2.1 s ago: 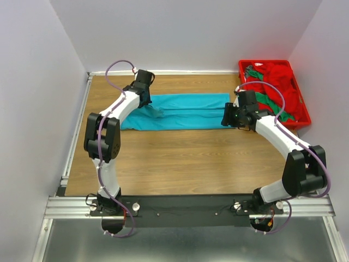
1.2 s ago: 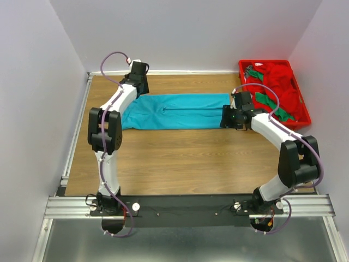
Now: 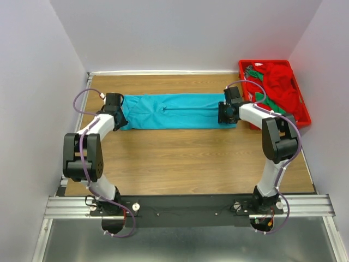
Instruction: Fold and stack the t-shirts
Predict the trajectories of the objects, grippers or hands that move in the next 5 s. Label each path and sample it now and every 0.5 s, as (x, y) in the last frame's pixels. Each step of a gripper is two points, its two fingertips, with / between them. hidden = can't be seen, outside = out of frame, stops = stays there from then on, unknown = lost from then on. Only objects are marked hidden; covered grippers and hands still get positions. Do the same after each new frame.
turquoise t-shirt: (177, 111) (177, 112) (177, 117) (180, 133) (181, 142) (181, 142) (183, 142) (180, 139) (177, 136) stops
robot's left gripper: (119, 125)/(122, 124) (129, 120)/(132, 119) (123, 119)/(127, 118) (122, 103)/(126, 102) (126, 95)/(130, 94) (150, 121)/(154, 120) (158, 120)/(162, 120) (165, 107)/(169, 106) (165, 102)/(173, 103) (135, 82)/(150, 79) (150, 146)/(160, 146)
robot's right gripper: (219, 122)/(226, 122) (219, 122)/(227, 123) (218, 132)/(226, 133) (198, 181)/(207, 179) (177, 172)/(187, 167) (203, 162)/(215, 157) (201, 168)/(214, 162) (184, 175)/(197, 169) (173, 172)/(187, 166) (185, 153)/(200, 149) (200, 171)/(211, 169)

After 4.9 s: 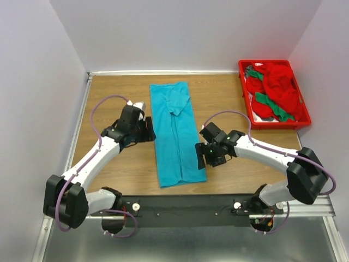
turquoise t-shirt: (177, 136) (177, 136) (177, 136) (177, 136) (177, 136) (177, 136) (175, 126) (174, 116) (174, 111) stops
robot's left gripper: (145, 137)/(155, 136) (154, 159)/(164, 159) (153, 168)/(162, 167) (154, 179)/(162, 178) (156, 183)/(161, 183) (161, 184)/(161, 184) (166, 169)/(166, 169) (155, 132)/(155, 132) (153, 112)/(153, 112) (152, 110)/(152, 110) (149, 113)/(155, 113)
robot's right gripper: (199, 168)/(212, 166) (201, 178)/(209, 177) (201, 177)/(203, 177) (202, 177)/(202, 177) (202, 177)/(202, 177) (202, 177)/(202, 177) (197, 165)/(197, 165) (196, 122)/(196, 122) (195, 106)/(195, 106) (193, 108)/(193, 108) (191, 109)/(193, 108)

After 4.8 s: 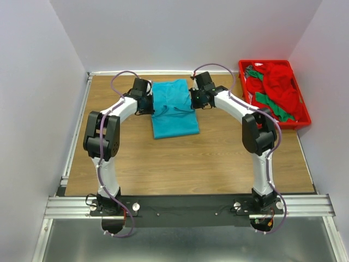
turquoise t-shirt: (174, 109) (174, 109) (174, 109) (174, 109) (174, 109) (173, 112) (172, 116) (171, 118) stops
robot's left gripper: (152, 113)/(152, 113) (147, 113)/(156, 112) (162, 120)/(170, 119) (165, 132)/(172, 132) (167, 134)/(173, 133) (166, 141)/(172, 141) (165, 144)/(171, 144) (164, 146)/(170, 146) (157, 118)/(164, 118) (161, 141)/(167, 139) (157, 144)/(163, 142)
robot's right gripper: (192, 107)/(192, 107) (190, 110)/(197, 109) (181, 116)/(188, 114) (178, 117)/(181, 116) (176, 98)/(180, 97) (175, 112)/(179, 111) (164, 126)/(166, 126) (162, 103)/(165, 103) (179, 107)/(182, 107) (188, 139)/(189, 140) (194, 136)/(195, 138)

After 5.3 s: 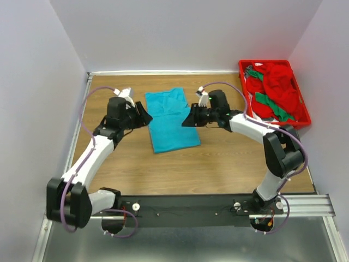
turquoise t-shirt: (172, 121) (172, 121) (181, 129) (184, 134) (188, 139) stops
robot's left gripper: (143, 119)/(152, 118) (112, 115)/(130, 111) (123, 119)/(140, 117) (154, 140)/(169, 140) (161, 158)/(177, 158) (160, 160)/(176, 160) (161, 162)/(177, 162) (166, 166)/(173, 166) (164, 171)/(170, 171) (163, 171)/(170, 172) (169, 171)/(169, 171)
robot's right gripper: (182, 125)/(186, 125) (178, 137)/(184, 135) (188, 150)/(197, 148) (192, 158)/(205, 155) (212, 170)/(221, 169) (211, 167)/(218, 167) (213, 168)/(213, 168) (213, 168)/(213, 168) (210, 168)/(210, 168) stops

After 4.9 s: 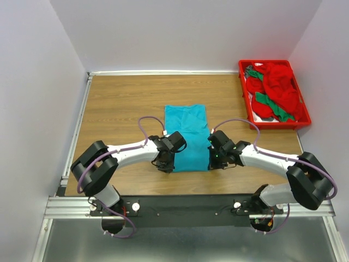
turquoise t-shirt: (187, 139) (190, 148) (192, 150) (193, 152) (193, 152) (192, 149) (191, 146) (191, 146) stops
robot's left gripper: (167, 171)/(169, 172) (166, 177)/(166, 177) (175, 160)/(175, 160) (171, 155)/(171, 155) (170, 146)/(170, 146) (165, 138)/(165, 138) (166, 139)/(167, 139) (165, 119)/(175, 121) (179, 141)/(183, 141) (178, 134)/(182, 134) (190, 141)/(194, 143)
robot's right gripper: (209, 168)/(209, 168) (211, 177)/(211, 177) (213, 155)/(213, 155) (217, 151)/(217, 151) (218, 141)/(218, 141) (208, 130)/(208, 130) (208, 132)/(208, 132) (203, 118)/(211, 117) (192, 134)/(196, 135) (199, 130)/(200, 132) (199, 139)/(200, 140)

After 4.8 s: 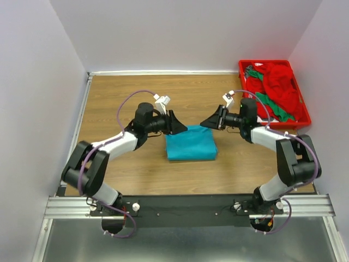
turquoise t-shirt: (191, 143) (191, 143) (192, 144) (192, 144) (190, 143) (189, 142) (189, 142) (181, 139) (137, 117) (128, 111) (127, 111)
robot's left gripper: (183, 128)/(187, 128) (176, 158)/(179, 157) (177, 139)/(180, 138) (175, 130)/(178, 129) (165, 128)/(169, 126) (158, 134)/(168, 132) (164, 150)/(172, 149) (156, 141)/(157, 141) (112, 120)/(115, 119) (104, 108)/(116, 107) (139, 116)/(149, 118)
robot's right gripper: (200, 125)/(201, 126) (206, 154)/(207, 156) (208, 131)/(209, 133) (204, 126)/(206, 127) (209, 123)/(211, 125) (209, 125)/(219, 128) (213, 141)/(223, 144) stops

